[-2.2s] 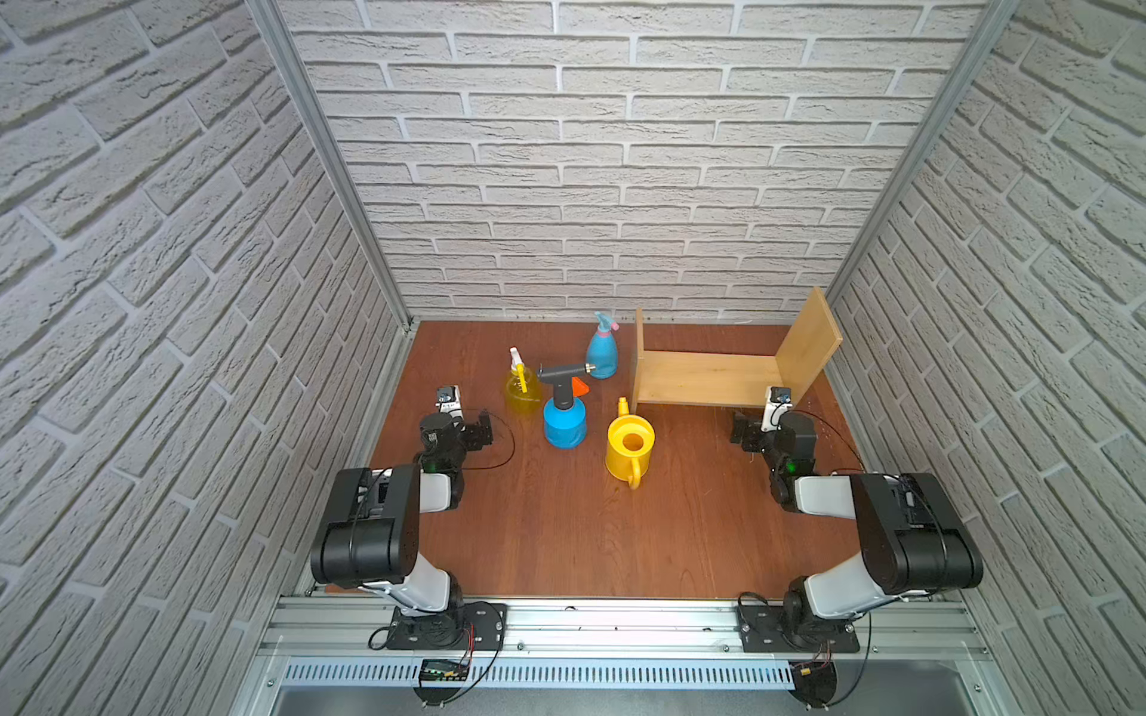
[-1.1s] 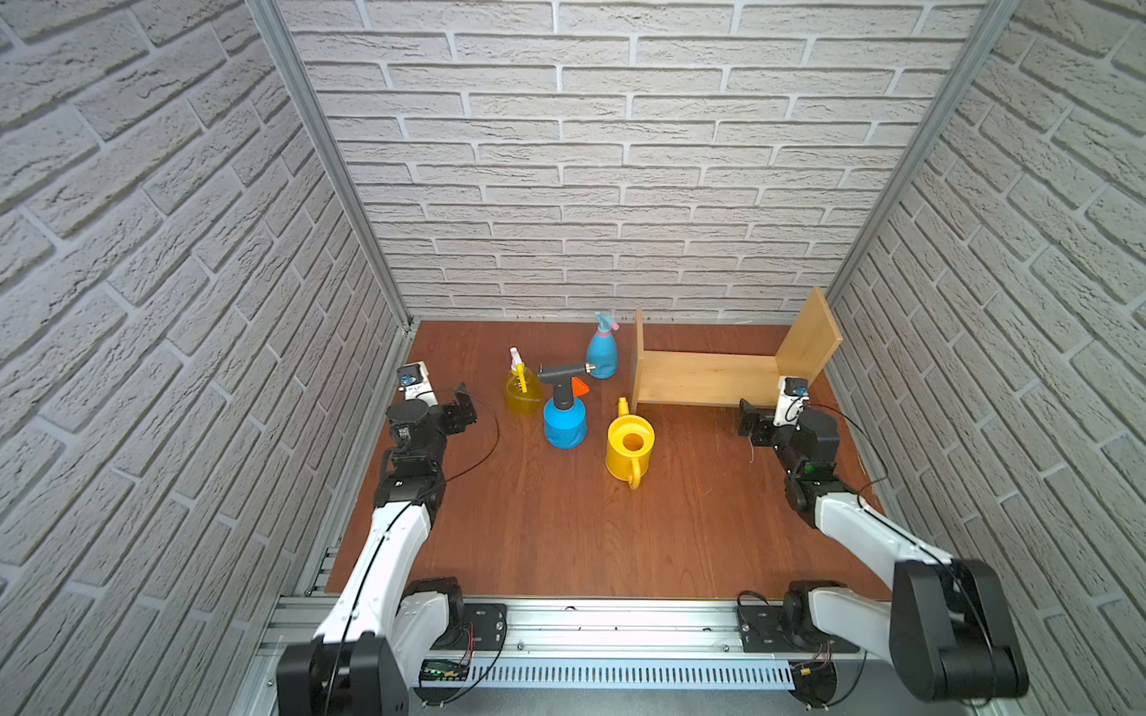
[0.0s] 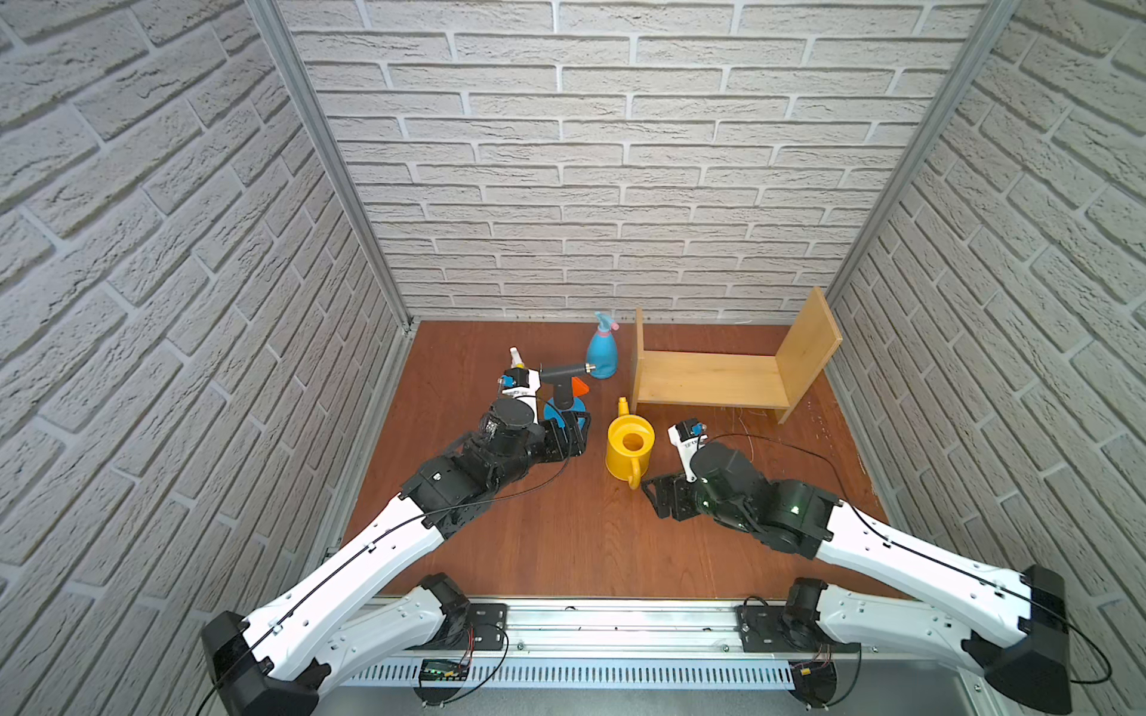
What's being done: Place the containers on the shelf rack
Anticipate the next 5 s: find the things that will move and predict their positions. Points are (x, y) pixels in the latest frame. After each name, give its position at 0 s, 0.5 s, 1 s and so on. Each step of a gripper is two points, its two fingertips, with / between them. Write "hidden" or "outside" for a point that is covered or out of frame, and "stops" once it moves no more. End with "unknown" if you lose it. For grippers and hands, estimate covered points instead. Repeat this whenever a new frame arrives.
yellow watering can: (628, 446) (628, 446) (628, 446) (636, 446) (681, 428) (733, 395) (745, 379) (757, 363) (765, 357) stops
robot's left gripper: (550, 422)/(590, 415) (542, 414)/(583, 406) (534, 412)/(576, 403) (531, 411)/(573, 401) (516, 407)/(558, 395) (521, 406)/(563, 394) (516, 405)/(559, 394) (522, 401)/(566, 392) stops
robot's right gripper: (643, 485)/(677, 475) (628, 470)/(652, 465) (633, 470)/(649, 467) (640, 476)/(649, 473) (694, 467)/(703, 464) (737, 403)/(747, 404) (754, 377)/(764, 378) (762, 373)/(771, 374) (768, 372)/(778, 373) (769, 367)/(781, 369) (767, 361)/(780, 362)

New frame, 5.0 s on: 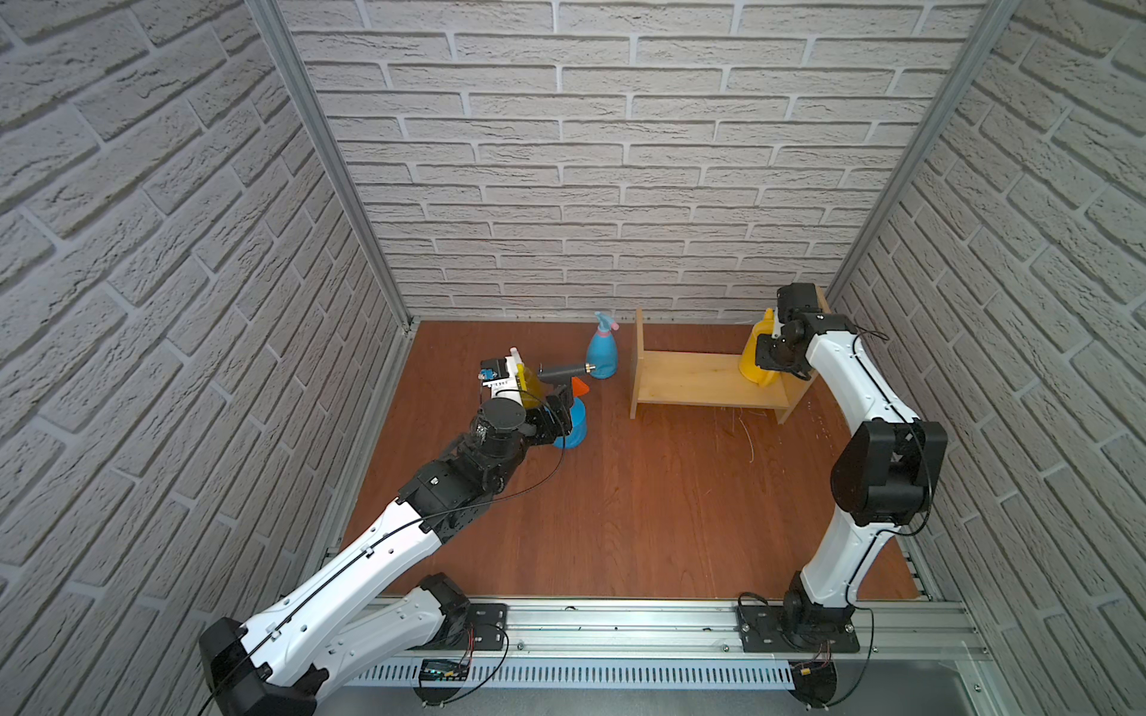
robot's left gripper: (523, 397)/(566, 388) (521, 397)/(565, 389) (536, 398)/(579, 390) (525, 398)/(566, 388) (522, 399)/(564, 388) (523, 399)/(565, 389) (525, 400)/(567, 390) (516, 400)/(559, 390) (518, 401)/(561, 391) (524, 385)/(571, 378) (473, 387)/(524, 376)
robot's right gripper: (767, 361)/(780, 362) (776, 358)/(800, 363) (755, 384)/(762, 386) (760, 369)/(762, 369) (782, 366)/(785, 366) (770, 365)/(778, 366) (772, 367)/(779, 369) (770, 361)/(777, 362) (768, 362)/(780, 364) (708, 366)/(723, 366) (608, 424)/(622, 385)

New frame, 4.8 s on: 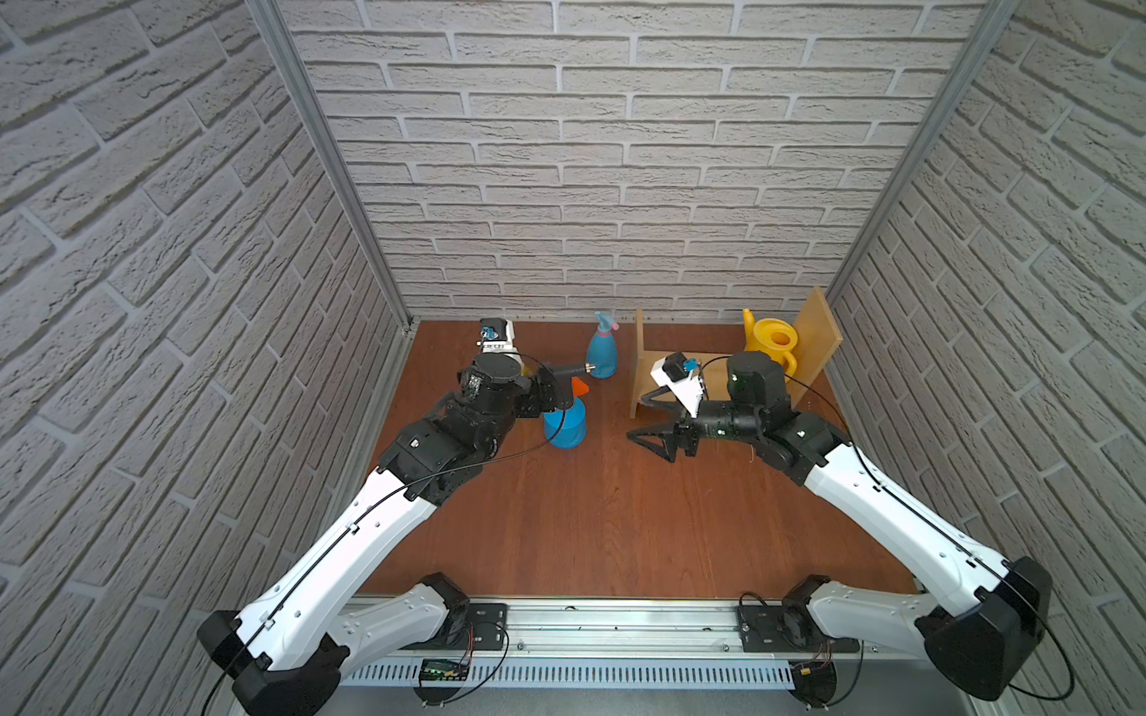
blue pump sprayer with black head: (564, 410) (564, 410) (564, 410) (569, 414) (580, 431) (632, 449) (632, 461) (630, 465) (635, 467) (603, 454) (586, 444)
robot's left gripper: (498, 369)/(550, 366) (476, 416)/(521, 401) (473, 415)/(519, 400) (476, 410)/(522, 398) (490, 401)/(538, 406) (581, 418)/(611, 455) (630, 418)/(650, 458) (646, 428)/(654, 451) (652, 433)/(657, 448) (625, 425)/(632, 441) (611, 419)/(618, 435)
robot's right gripper: (628, 434)/(643, 400) (589, 402)/(603, 366) (573, 390)/(581, 364) (572, 385)/(575, 374) (587, 399)/(588, 389) (662, 422)/(661, 409) (674, 434)/(671, 420) (677, 431)/(674, 418) (679, 427)/(675, 414) (691, 421)/(711, 393) (683, 405)/(696, 435)

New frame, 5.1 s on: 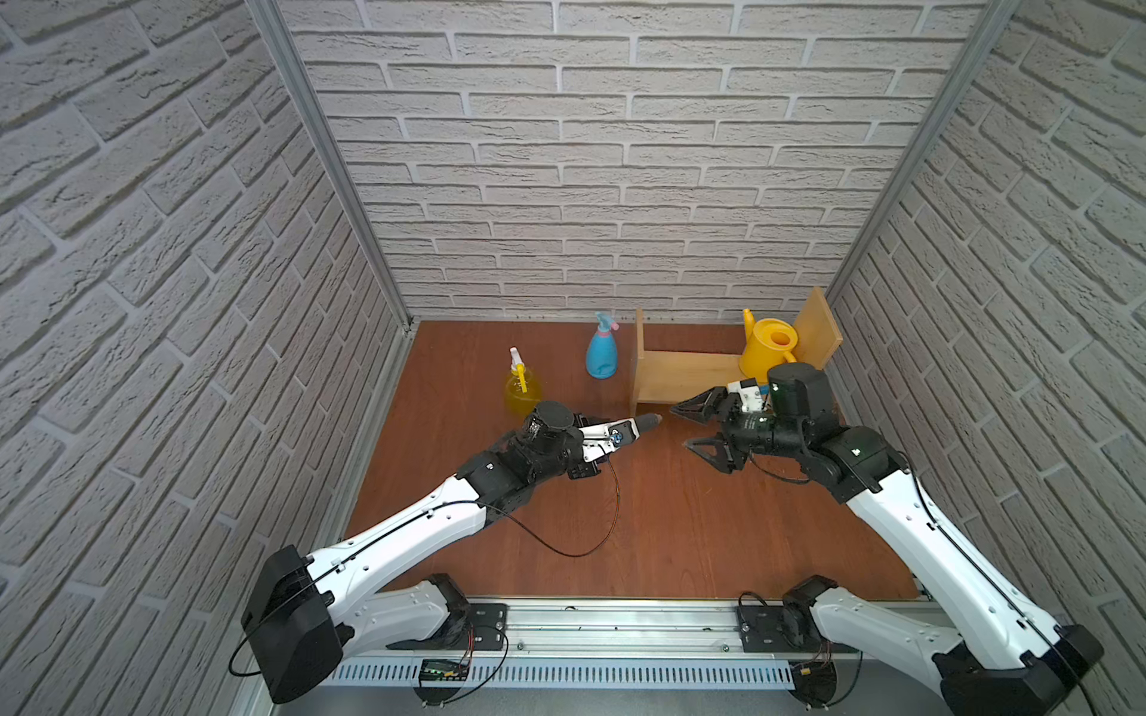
blue pump sprayer with black head: (584, 442) (585, 442) (593, 446) (623, 453) (657, 478) (652, 482) (646, 487) (636, 463) (630, 442) (639, 434) (648, 426)
robot's left gripper: (613, 420)/(619, 437) (616, 419)/(622, 436) (620, 423)/(625, 439) (600, 429)/(610, 472) (593, 441)/(607, 479) (654, 448)/(661, 483) (672, 459)/(673, 471) (662, 457)/(663, 465) (632, 402)/(634, 408) (639, 389)/(641, 395) (642, 387)/(644, 394)
robot's right gripper: (673, 409)/(685, 443) (644, 409)/(652, 447) (635, 423)/(639, 441) (656, 435)/(666, 448) (694, 464)/(703, 454) (709, 481)/(710, 462) (703, 478)/(704, 459) (695, 483)/(698, 439) (661, 422)/(677, 392) (668, 384)/(669, 360) (660, 380)/(659, 365)

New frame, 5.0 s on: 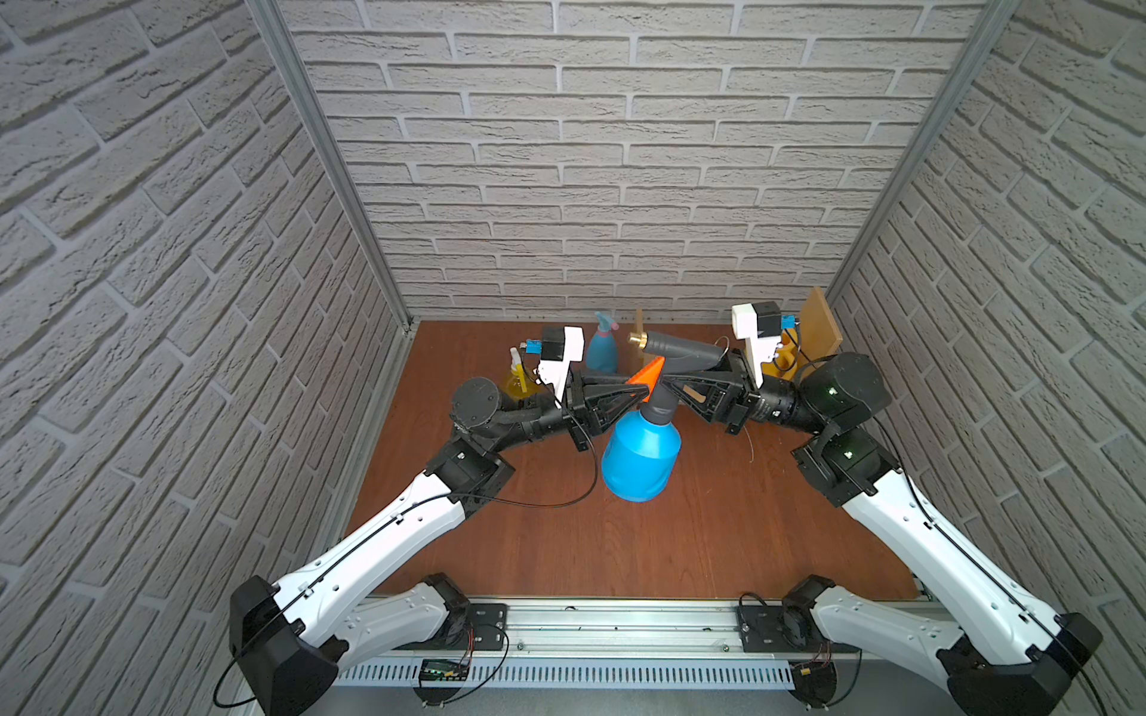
blue pump sprayer with black head: (648, 426) (673, 431) (711, 397) (705, 345) (708, 335) (705, 333) stops
robot's left gripper: (642, 387)/(644, 394) (577, 359)/(611, 393) (557, 396)/(596, 406) (552, 393)/(591, 403) (546, 390)/(586, 400) (548, 389)/(589, 397) (546, 387)/(587, 396) (544, 386)/(585, 394) (543, 385)/(583, 393) (551, 372)/(590, 368) (531, 371)/(566, 353)
robot's right gripper: (660, 380)/(659, 365) (678, 396)/(685, 382) (712, 362)/(729, 357) (701, 303)/(717, 300) (708, 297)/(724, 296) (707, 293)/(723, 292) (697, 293)/(711, 291) (688, 302)/(713, 299) (698, 303)/(742, 300) (735, 338)/(784, 334) (675, 355)/(703, 352)

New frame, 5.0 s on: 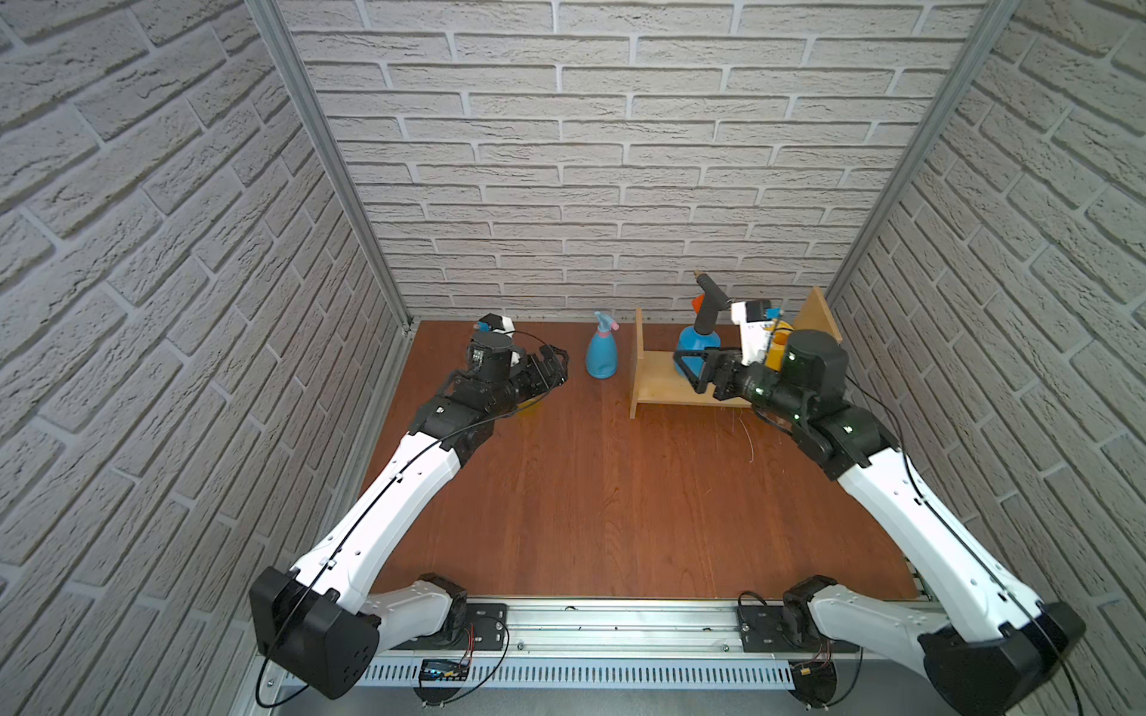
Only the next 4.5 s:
translucent yellow spray bottle: (521, 387) (521, 387) (521, 387) (519, 387) (511, 393) (557, 421) (610, 460) (628, 493) (627, 503) (628, 508)
robot's left gripper: (531, 371)/(566, 353) (451, 411)/(494, 388) (427, 435)/(469, 407) (421, 436)/(464, 408) (419, 436)/(462, 409) (446, 419)/(494, 413) (542, 412)/(572, 450) (614, 438)/(627, 486) (643, 454)/(646, 481) (649, 467)/(651, 484)
robot's right gripper: (675, 355)/(703, 352) (549, 382)/(579, 373) (512, 378)/(542, 375) (507, 366)/(529, 364) (516, 365)/(524, 364) (554, 395)/(561, 390) (650, 463)/(652, 454) (664, 477)/(664, 467) stops

